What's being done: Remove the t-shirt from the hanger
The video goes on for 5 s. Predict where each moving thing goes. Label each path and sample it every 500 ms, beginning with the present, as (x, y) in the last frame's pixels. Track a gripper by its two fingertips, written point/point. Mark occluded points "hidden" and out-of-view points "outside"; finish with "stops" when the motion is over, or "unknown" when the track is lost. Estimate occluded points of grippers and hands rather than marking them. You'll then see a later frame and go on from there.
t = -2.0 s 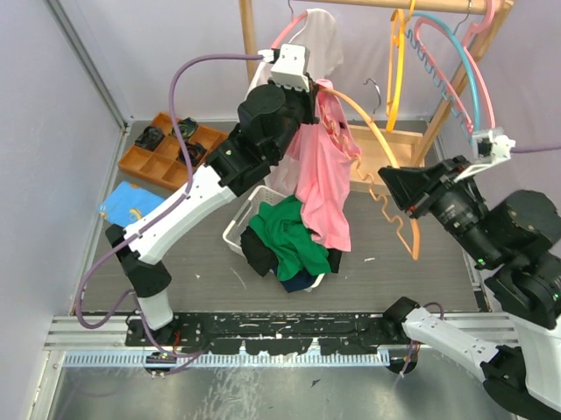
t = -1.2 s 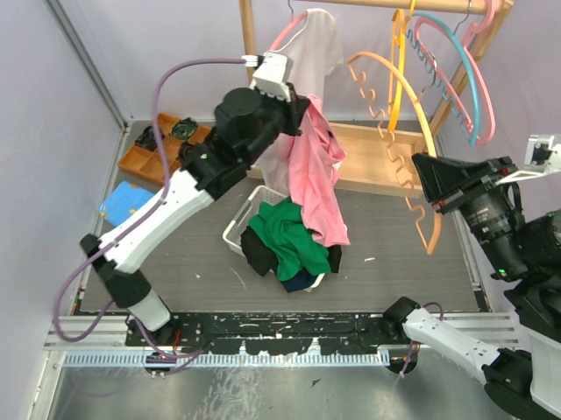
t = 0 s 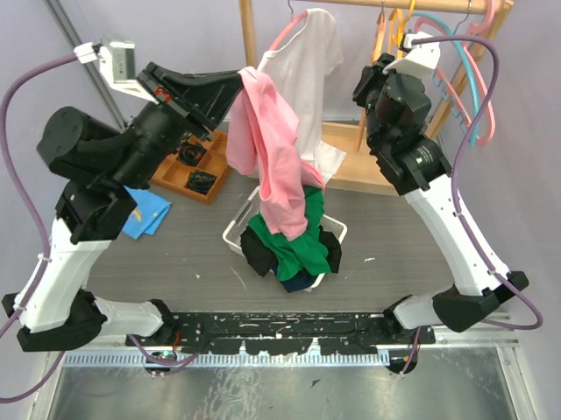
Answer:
pink t-shirt: (271, 153) (259, 151) (250, 142) (236, 129) (244, 150) (260, 181) (276, 213) (280, 224) stops
orange hanger: (373, 77) (371, 69) (364, 69) stops
robot's left gripper: (244, 74)/(244, 74) (230, 68)/(230, 68) (226, 35)/(226, 35) (203, 3)/(203, 3) (253, 41)/(253, 41) (311, 107)/(311, 107) (256, 181)/(256, 181) (258, 221)/(258, 221) (294, 227)/(294, 227) (288, 223)/(308, 231) (253, 183)/(280, 196)
robot's right gripper: (369, 68)/(374, 70) (370, 55)/(374, 57) (361, 63)/(365, 65) (366, 74)/(382, 80) (366, 99)/(383, 100) (381, 127)/(400, 125) (368, 132)/(387, 130) (362, 136)/(380, 133) (364, 140)/(384, 138) (359, 126)/(379, 124) (321, 103)/(344, 102)

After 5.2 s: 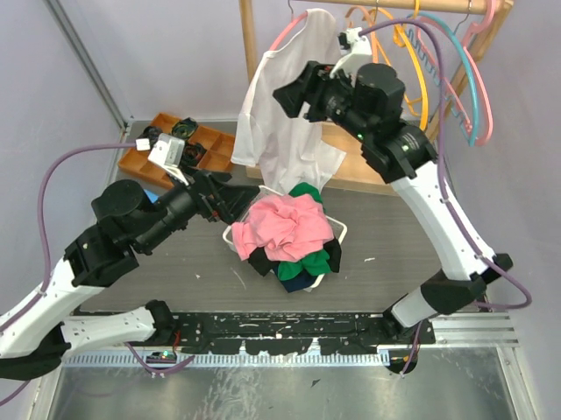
white t-shirt: (289, 109) (289, 109) (289, 109) (290, 110) (298, 111) (304, 112) (304, 112) (301, 112) (305, 112) (308, 112) (311, 112)
pink hanger: (294, 44) (294, 44) (294, 44) (294, 46) (295, 47) (298, 45) (298, 44) (296, 45) (299, 46) (303, 47) (309, 45)
robot's left gripper: (232, 175)/(259, 186) (214, 178)/(241, 186) (206, 178)/(234, 187) (202, 177)/(231, 187) (209, 173)/(237, 184) (211, 168)/(239, 178) (213, 167)/(241, 177) (211, 166)/(239, 176) (209, 165)/(238, 175) (210, 164)/(240, 175) (218, 159)/(249, 170)
robot's right gripper: (277, 92)/(300, 91) (253, 74)/(276, 79) (242, 68)/(263, 74) (254, 75)/(276, 81) (277, 71)/(299, 76) (293, 66)/(314, 71) (282, 62)/(304, 65) (278, 69)/(295, 72) (286, 70)/(298, 72) (298, 69)/(303, 70) (301, 67)/(306, 68)

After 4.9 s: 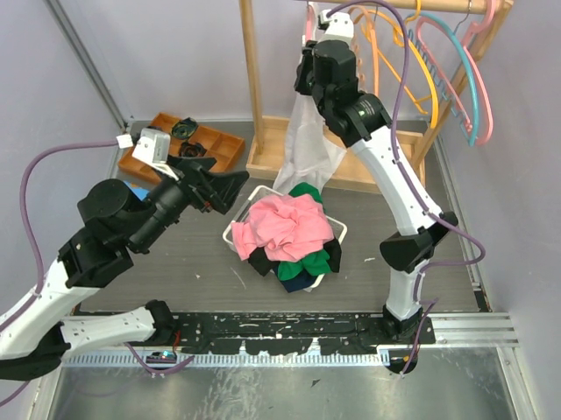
white t-shirt: (311, 112) (311, 111) (318, 116) (334, 136) (343, 150) (343, 157) (341, 159) (340, 156) (340, 155) (337, 154) (338, 158)
pink hanger: (309, 45) (308, 43) (313, 52) (331, 76) (337, 90) (333, 100) (331, 102) (329, 97) (331, 99) stops
robot's left gripper: (217, 159)/(248, 171) (225, 151)/(257, 162) (233, 120)/(269, 132) (256, 89)/(289, 92) (289, 68)/(320, 73) (293, 58)/(322, 62) (284, 73)/(313, 79) (291, 77)/(316, 82) (291, 59)/(292, 59) (287, 51)/(287, 51) (284, 58)/(285, 58)
robot's right gripper: (301, 68)/(306, 69) (302, 57)/(307, 58) (310, 67)/(315, 67) (341, 109)/(346, 108) (351, 128)/(356, 127) (348, 137)/(353, 136) (347, 137)/(352, 135) (344, 135)/(348, 133) (350, 138)/(354, 136) (353, 141)/(357, 139) (354, 145)/(358, 143)

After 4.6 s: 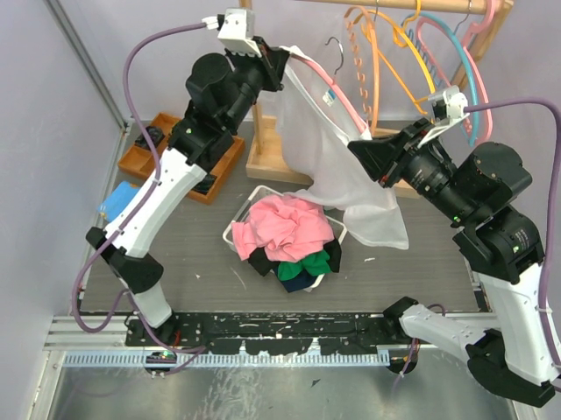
white t-shirt: (337, 153) (338, 160) (340, 157) (339, 151) (336, 146) (338, 146) (337, 147) (336, 148) (330, 144) (324, 141) (324, 139)
pink hanger: (331, 99) (331, 104) (334, 98) (334, 90) (332, 85) (331, 86) (328, 87) (326, 88) (322, 89) (318, 90) (314, 89)
robot's left gripper: (284, 49)/(284, 49) (284, 59)/(284, 59) (289, 57)/(289, 57) (312, 52)/(312, 52) (321, 68)/(326, 70) (306, 58)/(331, 71) (319, 57)/(337, 68) (328, 60)/(328, 60) (316, 57)/(316, 57) (306, 42)/(306, 42) (302, 39)/(302, 39)
robot's right gripper: (352, 142)/(356, 140) (354, 145)/(358, 143) (358, 145)/(362, 143) (354, 123)/(359, 121) (344, 119)/(348, 118) (342, 121)/(346, 120) (338, 123)/(342, 122) (335, 125)/(340, 124) (342, 135)/(360, 128) (355, 176)/(373, 168) (362, 187)/(378, 182)

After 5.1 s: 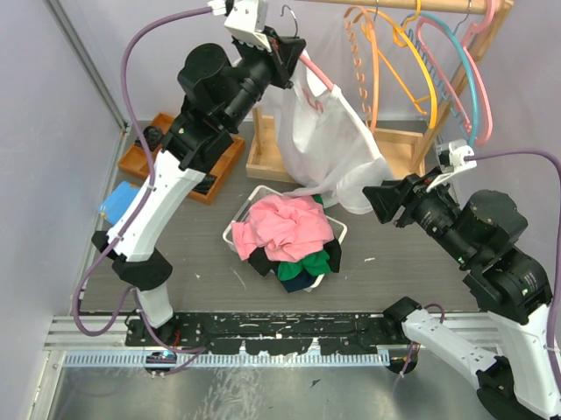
white t-shirt: (324, 139) (318, 140) (319, 141) (314, 145) (308, 146) (297, 145) (286, 152) (288, 167) stops
pink hanger: (314, 88) (308, 87) (306, 87) (299, 83) (294, 78) (299, 86) (315, 123) (333, 158) (336, 159) (338, 161) (339, 163)
robot's left gripper: (300, 39)/(300, 39) (296, 39)/(296, 39) (294, 37)/(294, 37) (273, 28)/(273, 28) (261, 22)/(261, 22) (261, 24)/(261, 24) (299, 73)/(299, 73) (325, 107)/(325, 107) (327, 104)/(327, 104) (328, 108)/(328, 108) (329, 110)/(329, 110)
robot's right gripper: (364, 186)/(381, 181) (368, 181)/(385, 175) (375, 182)/(375, 182) (376, 206)/(376, 206) (372, 213)/(372, 213) (372, 204)/(378, 206) (389, 143)/(404, 142) (349, 138)/(364, 136) (336, 139)/(350, 138) (334, 142)/(348, 140) (333, 145)/(342, 144)

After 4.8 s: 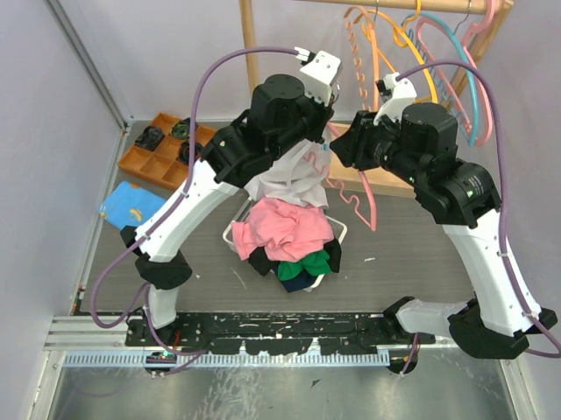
white t-shirt: (290, 167) (291, 168) (290, 165) (288, 163) (288, 162) (287, 159) (281, 149) (270, 144) (259, 141) (246, 146) (248, 144)
pink hanger: (338, 163) (339, 164) (342, 163) (342, 161) (343, 163) (345, 164) (355, 166) (340, 139) (326, 110) (325, 77) (327, 62)
robot's left gripper: (329, 110)/(329, 110) (328, 109)/(332, 111) (304, 100)/(332, 114) (280, 113)/(314, 129) (290, 119)/(317, 132) (297, 119)/(297, 119) (253, 91)/(253, 91) (252, 109)/(252, 109) (237, 77)/(237, 77) (221, 74)/(221, 74) (238, 57)/(238, 57)
robot's right gripper: (332, 144)/(342, 143) (335, 145)/(340, 144) (337, 146)/(341, 145) (342, 142)/(347, 141) (342, 143)/(346, 142) (345, 145)/(350, 144) (367, 153)/(371, 152) (371, 123)/(376, 122) (329, 95)/(334, 95) (332, 58)/(337, 58) (332, 48)/(337, 48)

